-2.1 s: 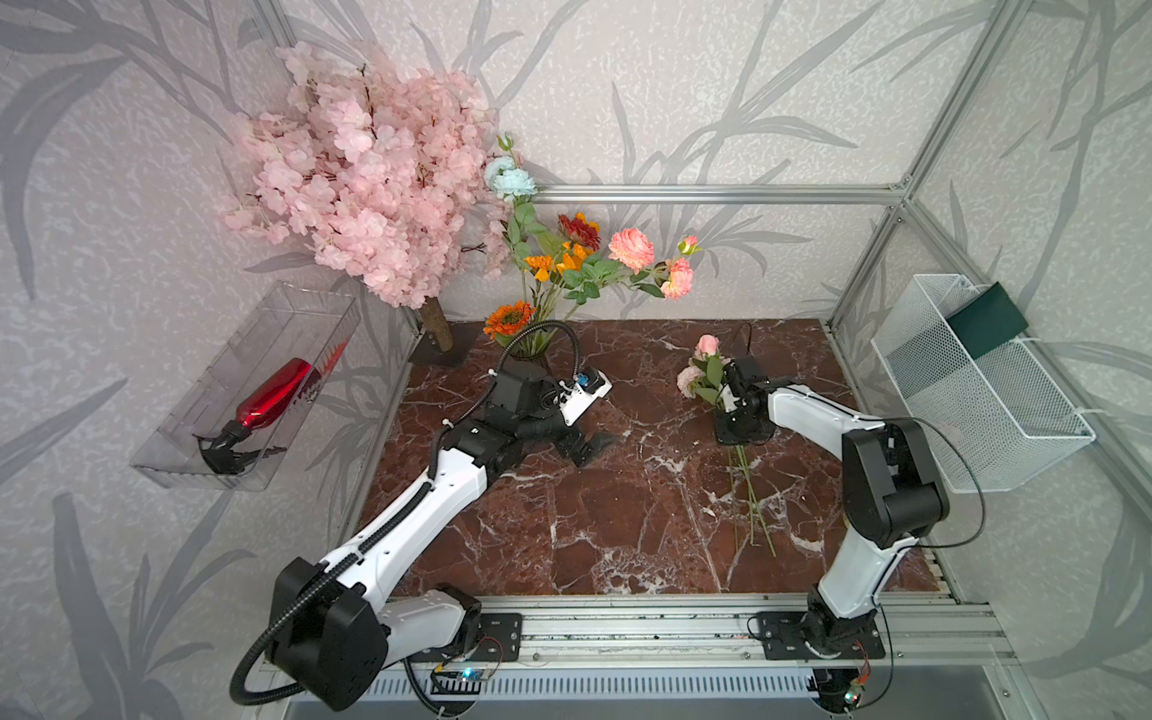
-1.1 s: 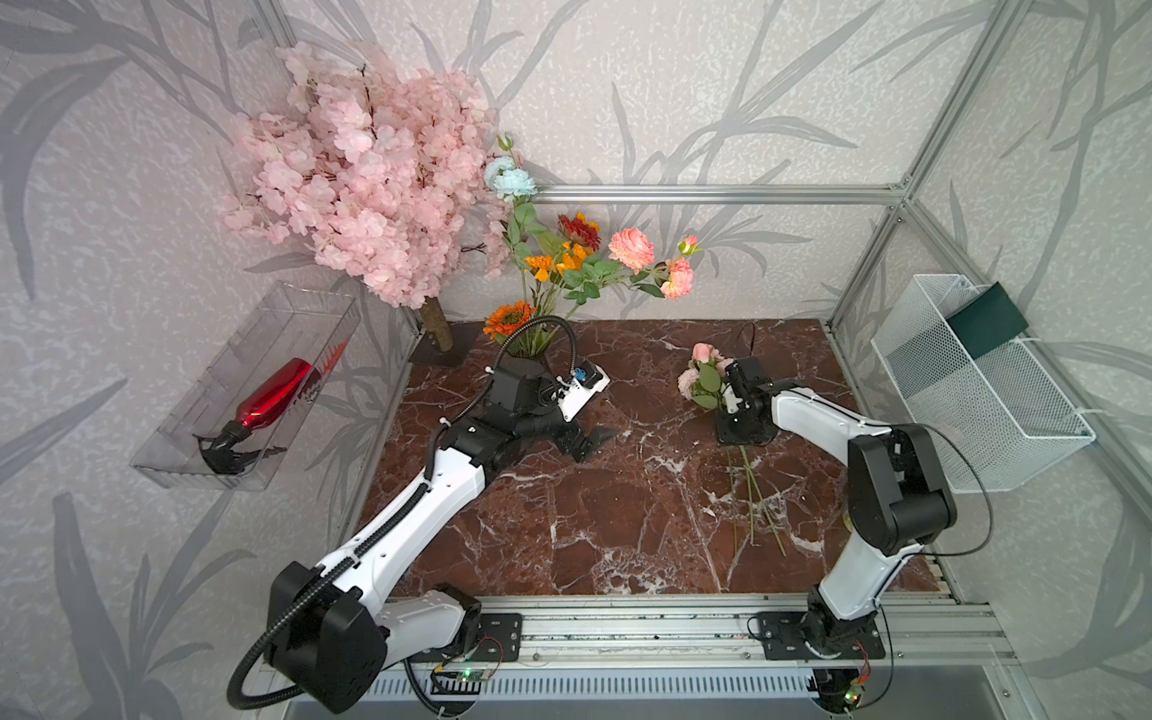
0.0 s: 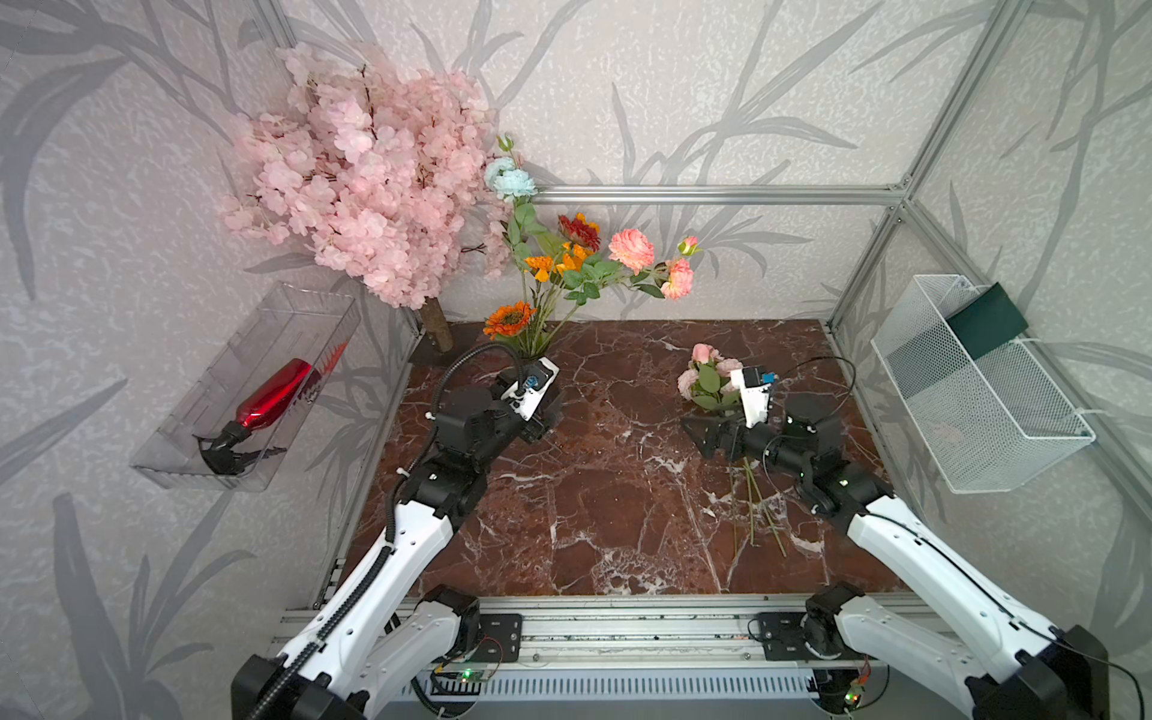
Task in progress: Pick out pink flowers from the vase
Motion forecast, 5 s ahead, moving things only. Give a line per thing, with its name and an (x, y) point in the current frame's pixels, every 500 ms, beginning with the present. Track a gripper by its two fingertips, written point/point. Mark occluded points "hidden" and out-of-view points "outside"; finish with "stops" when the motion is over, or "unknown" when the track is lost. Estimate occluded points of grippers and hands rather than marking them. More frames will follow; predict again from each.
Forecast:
coral pink flower stem with two blooms and a bud: (619, 284) (619, 284) (619, 284) (619, 284) (619, 284) (615, 278) (614, 272) (608, 248) (592, 209) (517, 153) (628, 291)
left gripper: (560, 403)/(538, 385) (560, 375)/(537, 359) (562, 358)/(541, 344) (563, 341)/(544, 329) (563, 333)/(549, 324) (559, 330)/(552, 325) (558, 326)/(553, 322) (553, 315)/(547, 311) (538, 293)/(531, 290) (522, 250)/(513, 247) (600, 372)/(597, 367)
right gripper: (684, 434)/(691, 418) (633, 450)/(648, 431) (624, 449)/(643, 429) (616, 448)/(637, 427) (616, 448)/(637, 427) (614, 450)/(636, 428) (614, 450)/(635, 428) (616, 448)/(637, 427) (619, 446)/(639, 425) (625, 443)/(644, 423) (631, 443)/(646, 426)

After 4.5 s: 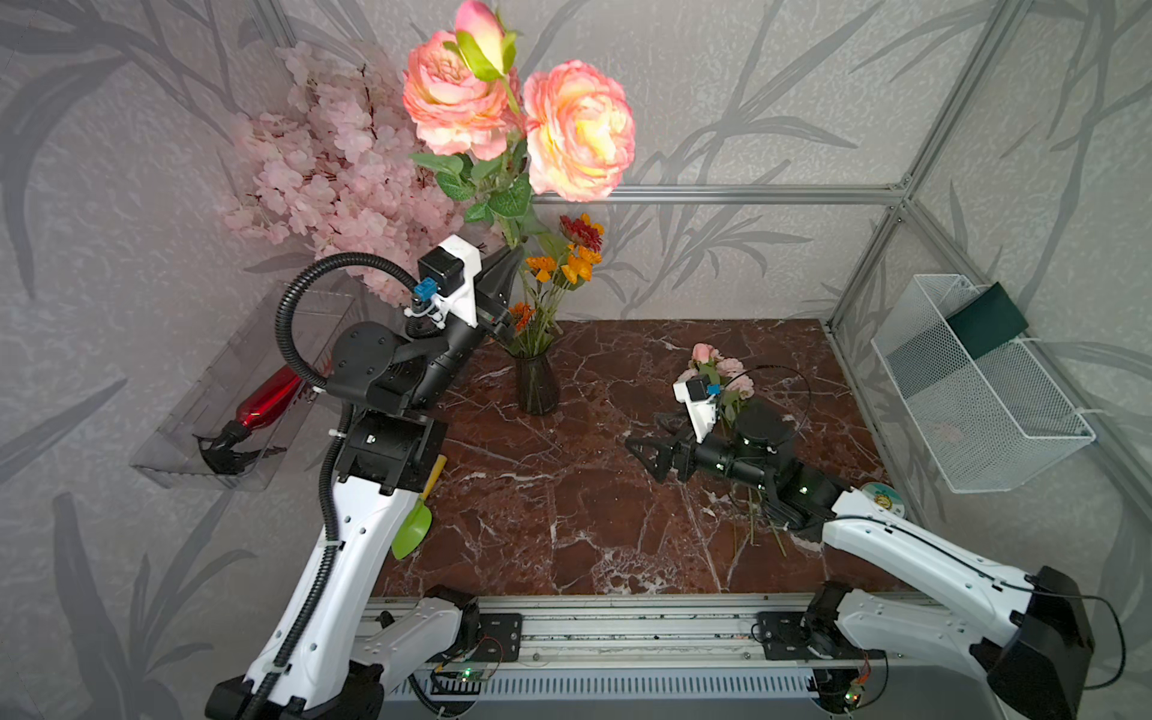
coral pink flower stem with two blooms and a bud: (517, 153) (628, 291) (660, 335) (671, 335) (682, 335) (722, 321) (751, 316) (752, 354) (736, 389) (731, 394) (729, 398)
left gripper: (522, 250)/(513, 247) (600, 372)/(597, 367) (625, 405)/(623, 400) (629, 408)/(627, 401) (634, 410)/(632, 403) (619, 422)/(606, 400) (612, 428)/(592, 398) stops
right gripper: (625, 443)/(644, 423) (631, 443)/(646, 426) (626, 437)/(639, 423) (623, 431)/(632, 421) (619, 425)/(625, 419) (673, 408)/(677, 403) (730, 402)/(734, 397) (747, 421)/(753, 416) (738, 434)/(745, 432) stops

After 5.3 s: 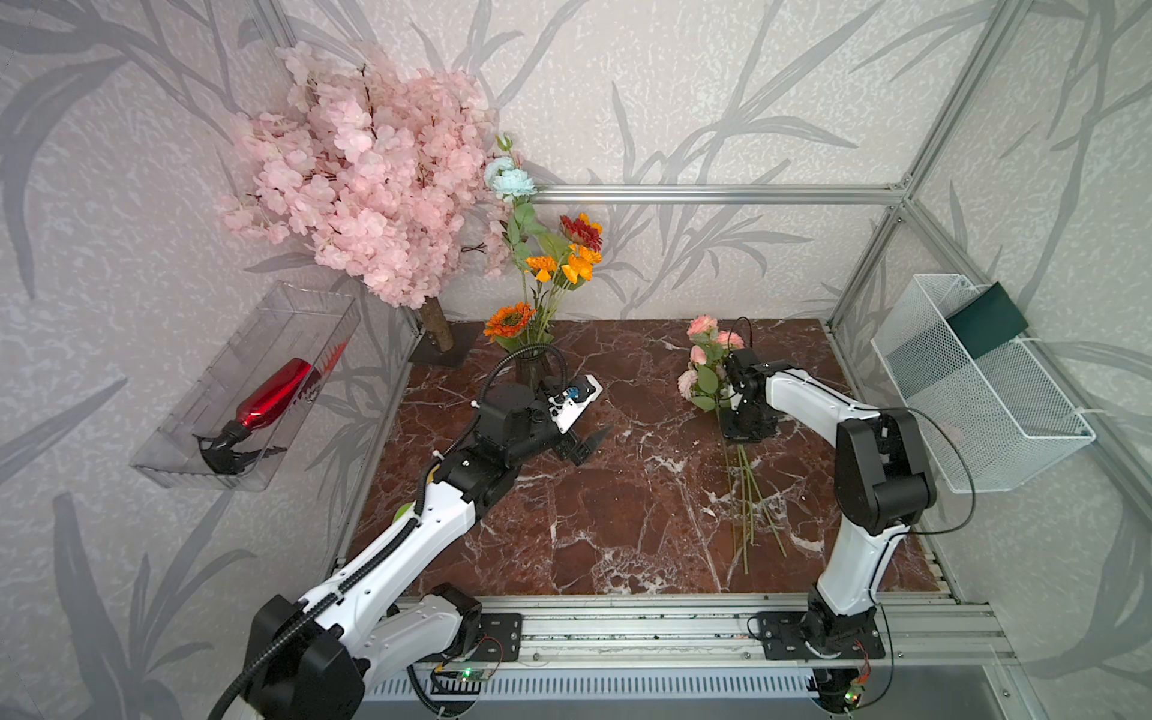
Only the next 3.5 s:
left gripper: (608, 430)/(589, 400) (608, 430)/(589, 400) (569, 433)/(536, 419) (528, 432)/(489, 428) (516, 430)/(478, 428) stops
right gripper: (725, 439)/(745, 436) (724, 436)/(749, 432) (740, 432)/(758, 414) (751, 455)/(767, 434) (754, 469)/(771, 451) (746, 459)/(765, 442) (737, 446)/(756, 429) (734, 441)/(754, 423)

